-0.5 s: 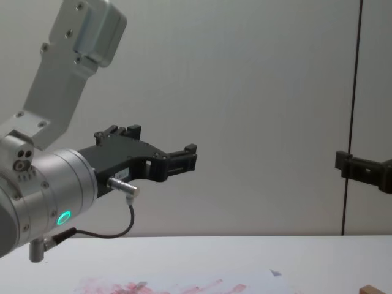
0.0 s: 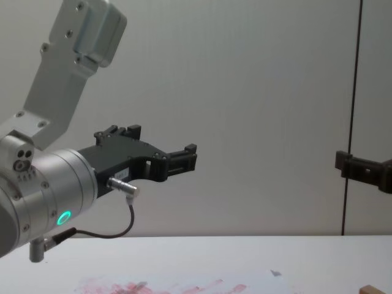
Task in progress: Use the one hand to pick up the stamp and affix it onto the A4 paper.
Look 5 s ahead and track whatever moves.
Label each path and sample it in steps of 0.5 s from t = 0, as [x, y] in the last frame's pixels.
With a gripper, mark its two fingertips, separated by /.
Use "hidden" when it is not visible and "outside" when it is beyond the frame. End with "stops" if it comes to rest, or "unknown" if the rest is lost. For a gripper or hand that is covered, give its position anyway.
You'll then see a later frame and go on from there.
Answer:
wooden stamp: [372, 292] [372, 292] [372, 292] [372, 292] [372, 292] [372, 292] [372, 292] [372, 292] [355, 273] [310, 253] [262, 255]
right gripper: [340, 159]/[391, 144] [359, 176]/[391, 161] [379, 193]/[391, 179] outside [390, 290]/[391, 277] [375, 293]/[391, 283] [361, 293]/[391, 289] [367, 293]/[384, 292] [350, 267]/[365, 262] [303, 242]/[318, 236] [253, 253]/[269, 249]

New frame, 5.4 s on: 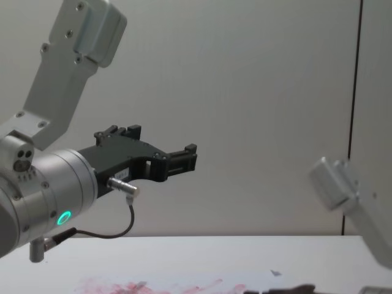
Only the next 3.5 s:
wooden stamp: hidden hidden [251, 279] [313, 237] [378, 254] [384, 268] [377, 277] [369, 287]
right gripper: [247, 293]/[266, 293] outside [244, 271]/[259, 265] [307, 227]/[321, 222] outside outside outside [366, 282]/[380, 276]

